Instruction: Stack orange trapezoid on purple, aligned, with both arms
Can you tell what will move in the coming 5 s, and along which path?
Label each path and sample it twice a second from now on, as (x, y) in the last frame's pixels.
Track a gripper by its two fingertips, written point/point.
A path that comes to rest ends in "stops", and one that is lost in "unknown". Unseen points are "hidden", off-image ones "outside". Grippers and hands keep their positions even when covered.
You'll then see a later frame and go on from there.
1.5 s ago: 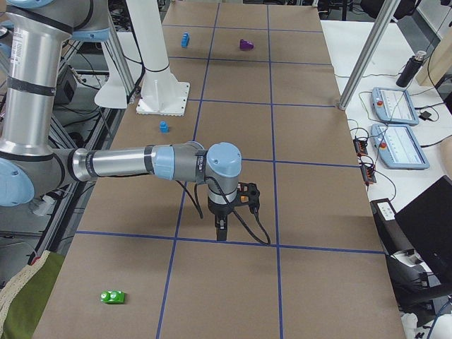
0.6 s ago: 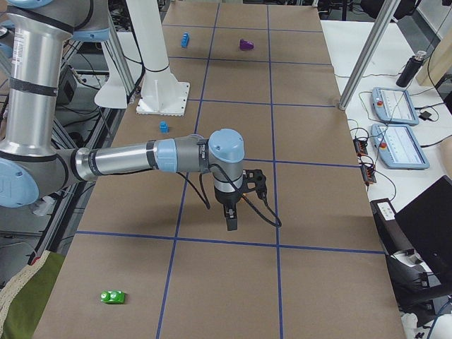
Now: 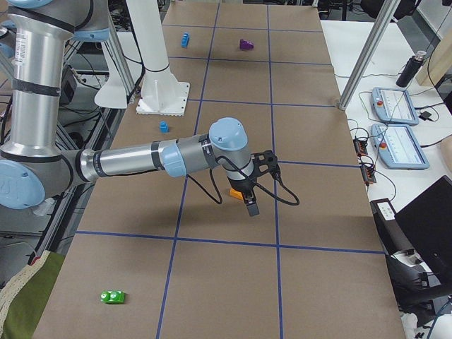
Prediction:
purple trapezoid block: (246, 45) (246, 45) (246, 45) (246, 45) (246, 45) (246, 45) (246, 45) (247, 45) (251, 48) (250, 64) (249, 80)
robot's left gripper: outside outside/(252, 3) (252, 16)/(250, 21) (246, 32)/(246, 38) (247, 39)/(247, 45) (248, 42)/(248, 47) (247, 44)/(247, 47) (247, 44)/(247, 47) (253, 48)/(253, 51) (255, 64)/(254, 67) (250, 80)/(249, 83)
robot's right gripper: (247, 190)/(255, 213) (252, 179)/(261, 201) (251, 174)/(261, 194) (250, 174)/(260, 194) (250, 174)/(259, 195) stops

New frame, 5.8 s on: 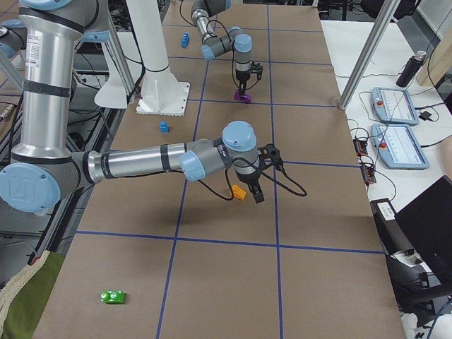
robot's left gripper: (243, 95)/(242, 99) (242, 97)/(241, 100) (242, 97)/(241, 101) (241, 97)/(240, 101) (243, 91)/(241, 101) (248, 66)/(243, 75) (258, 31)/(250, 38) (261, 22)/(253, 28) stops
robot's right gripper: (249, 178)/(258, 199) (249, 178)/(258, 199) (249, 178)/(258, 199) (249, 178)/(258, 199) (249, 179)/(258, 200) (249, 173)/(253, 195) (249, 167)/(248, 186) (244, 173)/(241, 189) (239, 181)/(236, 195) (237, 186)/(234, 198) (236, 189)/(234, 197)

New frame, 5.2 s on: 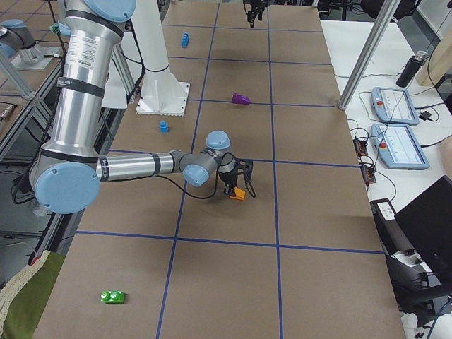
orange trapezoid block: (237, 194) (249, 161) (259, 129) (250, 103) (244, 89) (242, 90) (240, 90) (239, 91) stops
robot's left gripper: (261, 22)/(253, 28) (262, 11)/(256, 18) outside outside outside stops
robot's right gripper: (236, 189)/(234, 195) (242, 170)/(241, 176) (257, 126)/(256, 131) (249, 95)/(249, 99) (241, 82)/(240, 86) (240, 85)/(239, 88) (239, 88)/(238, 91) (237, 89)/(236, 92) stops

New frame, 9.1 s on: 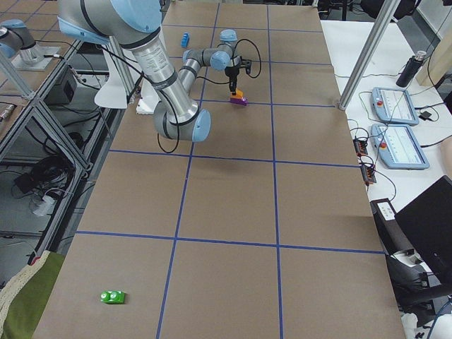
robot's right gripper: (235, 92)/(234, 95) (235, 92)/(234, 95) (235, 86)/(234, 96) (237, 79)/(236, 89) (252, 75)/(252, 86) (274, 106)/(280, 120) (271, 156)/(279, 174) (241, 204)/(248, 226) (225, 219)/(229, 243) stops

